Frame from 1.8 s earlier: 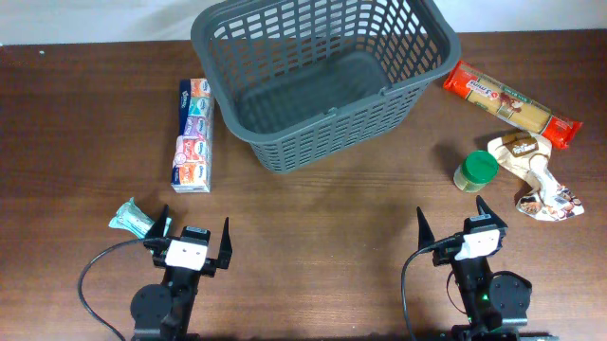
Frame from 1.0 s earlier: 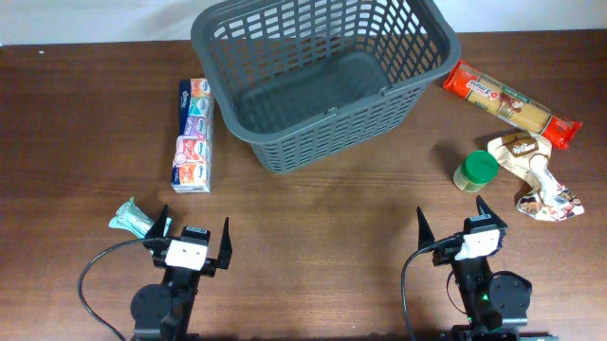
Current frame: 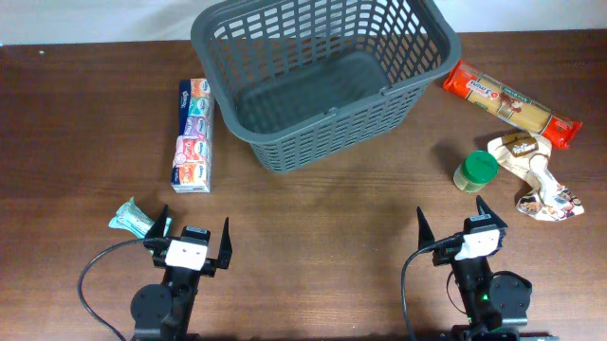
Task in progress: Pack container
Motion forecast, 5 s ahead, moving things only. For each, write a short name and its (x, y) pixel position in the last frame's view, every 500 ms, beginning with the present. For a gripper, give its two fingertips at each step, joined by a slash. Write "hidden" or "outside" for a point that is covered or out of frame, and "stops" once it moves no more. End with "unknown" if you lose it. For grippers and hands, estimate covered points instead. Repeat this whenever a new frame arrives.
robot's left gripper: (173, 208)/(225, 220) (173, 208)/(225, 220) (173, 208)/(225, 220) (174, 207)/(226, 219) (196, 198)/(249, 226) (211, 202)/(258, 235) (216, 202)/(262, 241) (278, 118)/(314, 171) (349, 141)/(366, 187) (330, 136)/(383, 180) (302, 136)/(360, 168)
robot's right gripper: (424, 209)/(474, 198) (424, 209)/(474, 198) (424, 209)/(474, 198) (425, 209)/(475, 198) (427, 202)/(479, 191) (433, 207)/(487, 184) (415, 225)/(462, 189) (432, 130)/(485, 102) (424, 121)/(471, 103) (480, 51)/(547, 43) (436, 44)/(489, 39)

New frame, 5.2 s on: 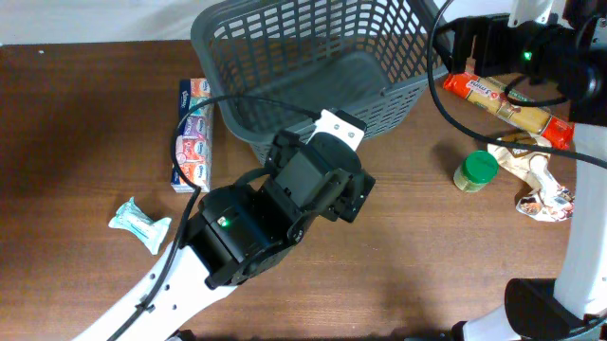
robot's left gripper: (308, 141)/(364, 173) (325, 153)/(378, 188) (334, 163)/(387, 197) (314, 178)/(370, 193) (324, 174)/(344, 177) (332, 164)/(332, 164) (324, 153)/(324, 153) (313, 146)/(313, 146) (304, 142)/(304, 142) (297, 136)/(297, 136) (296, 136)/(296, 136)
robot's right gripper: (434, 33)/(486, 26) outside (409, 0)/outside (386, 33)/(420, 30) (390, 40)/(399, 39) (408, 42)/(408, 42) (417, 48)/(417, 48) (420, 51)/(420, 51) (421, 54)/(421, 54) (421, 59)/(421, 59) (421, 61)/(421, 61)

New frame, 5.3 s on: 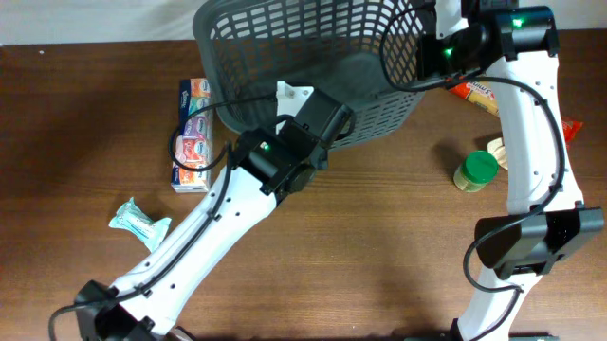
grey plastic basket: (325, 74) (329, 73) (332, 71) (334, 71) (336, 70) (337, 70) (339, 70) (340, 70) (340, 70) (347, 69) (350, 69)
robot's left gripper: (295, 136)/(295, 136) (282, 131)/(282, 131) (276, 128)/(276, 128) (264, 124)/(264, 124) (258, 122)/(258, 122) (257, 121)/(257, 121) (255, 121)/(255, 121) (255, 121)/(255, 121) (252, 120)/(252, 120) (241, 120)/(262, 118) (241, 121)/(261, 119)
robot's right gripper: (421, 65)/(421, 65) (422, 69)/(422, 69) (422, 73)/(422, 73) (422, 78)/(422, 78) (422, 78)/(422, 78) (421, 78)/(421, 78) (420, 81)/(420, 81) (420, 82)/(420, 82) (420, 82)/(420, 82) (401, 82)/(434, 80) (391, 76)/(425, 74)

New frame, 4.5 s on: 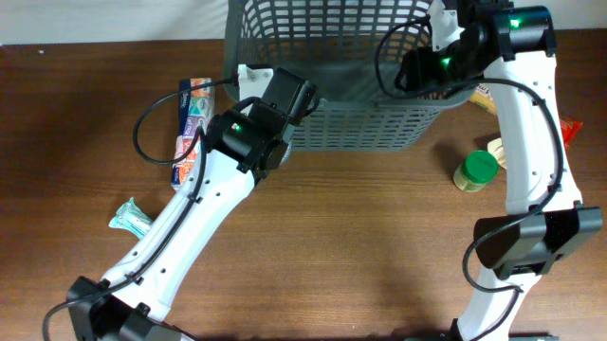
robot's left gripper: (241, 120)/(262, 118) (241, 121)/(261, 119) (245, 118)/(245, 118) (231, 125)/(231, 125) (243, 129)/(243, 129) (265, 134)/(265, 134) stops
robot's right gripper: (401, 82)/(434, 80) (391, 76)/(425, 74) (385, 60)/(392, 59) (500, 13)/(500, 13) (537, 30)/(537, 30) (498, 47)/(498, 47) (483, 46)/(483, 46) (477, 44)/(477, 44) (475, 46)/(475, 46) (468, 41)/(468, 41) (465, 40)/(466, 40)

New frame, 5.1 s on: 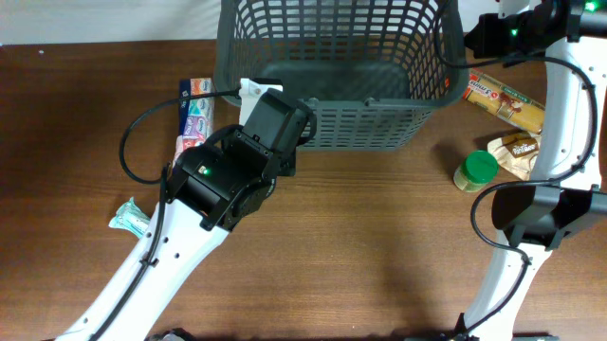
grey plastic basket: (340, 69) (338, 69) (328, 69) stops
robot's left gripper: (265, 134)/(265, 134) (265, 134)/(265, 134) (265, 134)/(265, 134) (265, 134)/(265, 134) (243, 126)/(243, 126) (207, 118)/(207, 118) stops
robot's right gripper: (465, 40)/(466, 40) (464, 39)/(464, 39) (452, 37)/(475, 37) (453, 30)/(488, 33) (505, 53)/(510, 54) (486, 42)/(489, 42) (438, 136)/(438, 136) (432, 136)/(433, 136) (427, 129)/(427, 129) (423, 123)/(424, 123) (421, 117)/(422, 117)

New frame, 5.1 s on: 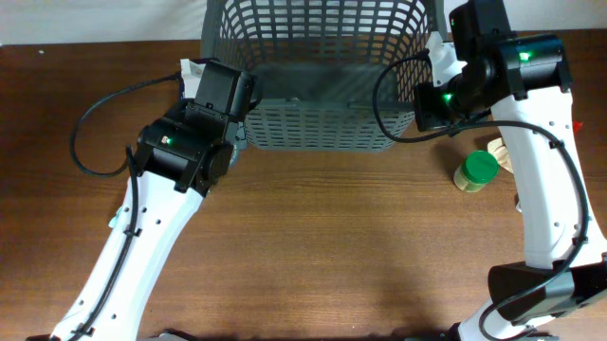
robot's left gripper: (207, 119)/(207, 119) (207, 119)/(207, 119) (207, 119)/(207, 119) (204, 119)/(209, 118) (167, 120)/(225, 113) (89, 135)/(149, 112) (70, 143)/(129, 117) stops
robot's right gripper: (421, 117)/(422, 117) (419, 118)/(419, 118) (412, 120)/(426, 118) (414, 113)/(446, 109) (447, 87)/(510, 84) (533, 80)/(601, 97) (561, 85)/outside (510, 110)/(563, 130) (484, 109)/(529, 122) (471, 127)/(513, 140) (467, 143)/(509, 153)

